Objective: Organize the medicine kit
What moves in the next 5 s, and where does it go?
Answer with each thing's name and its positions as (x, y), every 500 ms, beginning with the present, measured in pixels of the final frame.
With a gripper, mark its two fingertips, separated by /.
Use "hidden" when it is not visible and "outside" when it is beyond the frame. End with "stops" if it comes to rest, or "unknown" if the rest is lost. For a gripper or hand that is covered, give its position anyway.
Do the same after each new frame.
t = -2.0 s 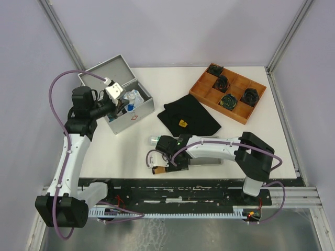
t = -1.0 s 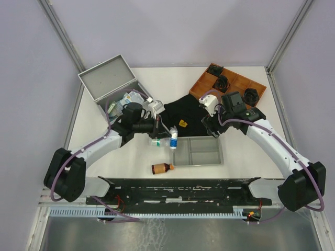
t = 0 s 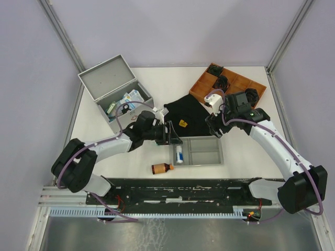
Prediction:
brown bottle with orange cap: (162, 168) (162, 168) (162, 168) (162, 168) (162, 168) (161, 167) hidden (204, 143) (203, 145) stops
robot's left gripper: (176, 143)/(182, 142) (170, 126)/(179, 132) (166, 142)/(169, 155) (162, 161)/(163, 177) (160, 165)/(160, 173) (153, 164)/(152, 172) (174, 145)/(174, 154) (195, 138)/(196, 146) (200, 142)/(201, 150) (200, 140)/(201, 150) (196, 131)/(198, 146)
robot's right gripper: (211, 132)/(219, 123) (211, 132)/(219, 122) (211, 132)/(220, 121) (211, 132)/(220, 121) (211, 132)/(220, 121) (211, 132)/(221, 121) (222, 126)/(234, 119) (237, 121)/(252, 116) (236, 122)/(251, 117) stops

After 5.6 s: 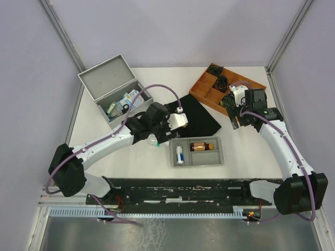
white bottle with green label: (159, 141) (159, 141) (159, 141) (159, 141) (166, 143) (183, 150) (200, 156) (208, 160) stops
robot's left gripper: (162, 118)/(168, 135) (150, 123)/(156, 138) (154, 132)/(156, 146) (154, 139)/(154, 147) (169, 142)/(169, 150) (196, 154)/(197, 163) (201, 156)/(202, 165) (201, 157)/(202, 165) (200, 154)/(202, 165) (200, 147)/(202, 161) (171, 124)/(177, 139)
robot's right gripper: (234, 123)/(249, 117) (233, 123)/(248, 116) (232, 123)/(247, 116) (232, 123)/(247, 116) (232, 123)/(248, 116) (234, 124)/(249, 117) (234, 124)/(249, 117) (234, 124)/(249, 117) (233, 124)/(249, 117) (233, 124)/(249, 117) (219, 131)/(229, 125)

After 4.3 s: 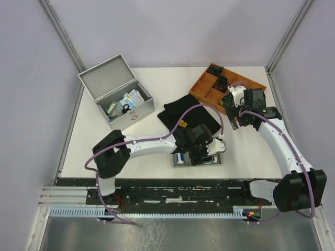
silver first aid case: (117, 95) (117, 95) (117, 95) (117, 95) (117, 95) (117, 95) (122, 99) (135, 108) (151, 113) stops
grey divided tray: (197, 151) (197, 151) (197, 151) (199, 152) (201, 154) (203, 154) (203, 148) (203, 141) (206, 130) (198, 120) (178, 117)
blue and white tube: (180, 154) (180, 154) (180, 154) (181, 156) (185, 160) (187, 160) (187, 155) (186, 148) (188, 136) (180, 124) (159, 120)
brown bottle with orange cap: hidden (202, 146) (202, 146) (203, 147) (204, 147) (206, 147) (207, 141) (207, 134) (211, 125) (203, 114) (182, 112)
white bottle with green label: (207, 160) (206, 160) (206, 160) (208, 160) (211, 160) (214, 159) (215, 154) (215, 148) (216, 139) (208, 129) (187, 126)
robot's left gripper: (201, 152)/(202, 164) (190, 136)/(192, 151) (142, 106)/(153, 118) (132, 102)/(145, 112) (126, 100)/(137, 111) (134, 110)/(138, 116) (134, 119)/(136, 121) (139, 135)/(139, 138) (158, 141)/(159, 144) (158, 133)/(159, 145) (141, 123)/(146, 138)
robot's right gripper: (233, 124)/(249, 117) (228, 125)/(242, 118) (214, 139)/(222, 137) (215, 144)/(218, 144) (217, 142)/(219, 142) (219, 139)/(221, 138) (220, 134)/(221, 133) (222, 128)/(223, 128) (228, 120)/(229, 120) (218, 111)/(219, 111) (196, 106)/(197, 106)

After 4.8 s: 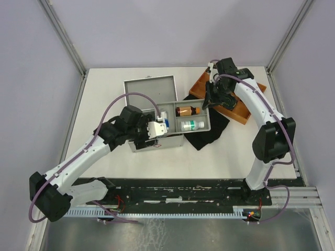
grey divided tray: (183, 117) (165, 118) (160, 119) (155, 119) (152, 119) (151, 119) (152, 120) (152, 122) (152, 123) (152, 126) (153, 127)
blue and white tube: (165, 120) (147, 121) (143, 121) (137, 122) (134, 122) (133, 121) (135, 123) (136, 124) (136, 127) (136, 130) (137, 132)
brown bottle with orange cap: (187, 111) (170, 112) (167, 113) (162, 113) (159, 113) (159, 113) (160, 114) (161, 116) (160, 117) (160, 119) (160, 120)
white bottle with green label: (192, 125) (174, 126) (170, 127) (165, 128) (162, 128) (161, 127) (162, 129) (163, 130) (163, 131) (163, 133) (164, 134)
robot's left gripper: (147, 127)/(150, 142) (128, 112)/(137, 121) (125, 115)/(131, 118) (121, 112)/(130, 115) (123, 116)/(128, 118) (126, 117)/(128, 118) (127, 119)/(129, 119) (129, 121)/(130, 121) (129, 124)/(130, 124) (126, 125)/(131, 125) (122, 124)/(132, 125)
robot's right gripper: (203, 107)/(204, 107) (186, 109)/(187, 109) (180, 110)/(181, 110) (175, 110)/(177, 110) (173, 111)/(174, 111) (172, 111)/(173, 111) (172, 112)/(173, 112) (174, 113)/(175, 113) stops

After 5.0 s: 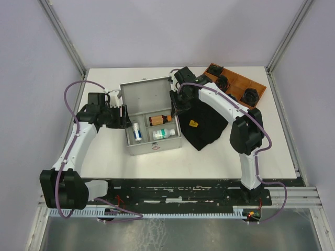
robot's left gripper: (121, 124)/(132, 124) (118, 122)/(130, 123) (115, 117)/(128, 119) (114, 113)/(128, 115) (113, 110)/(129, 113) (111, 104)/(127, 107) (111, 99)/(124, 99) (120, 95)/(130, 94) (125, 96)/(132, 96) (123, 95)/(131, 98) (123, 94)/(133, 102)
robot's right gripper: (172, 116)/(174, 115) (171, 116)/(176, 115) (173, 111)/(178, 109) (173, 109)/(178, 106) (178, 116)/(184, 113) (193, 107)/(207, 106) (193, 108)/(206, 106) (196, 106)/(208, 105) stops

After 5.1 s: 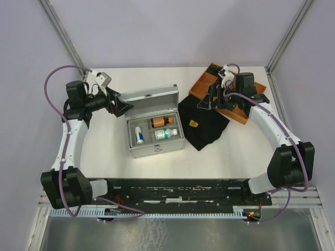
silver first aid case: (153, 121) (155, 132) (155, 132) (155, 132) (153, 131) (150, 123) stops
robot's left gripper: (124, 96)/(133, 105) (125, 111)/(134, 124) (118, 131)/(128, 146) (115, 145)/(124, 161) (118, 143)/(125, 158) (130, 141)/(136, 155) (123, 135)/(131, 151) (126, 117)/(137, 130) (126, 112)/(138, 123) stops
robot's right gripper: (198, 106)/(210, 105) (198, 106)/(209, 105) (194, 128)/(203, 118) (188, 153)/(193, 139) (180, 140)/(186, 127) (178, 118)/(185, 107) (179, 128)/(187, 118) (162, 135)/(169, 129) (158, 135)/(163, 129) (155, 137)/(160, 131) (156, 139)/(159, 134)

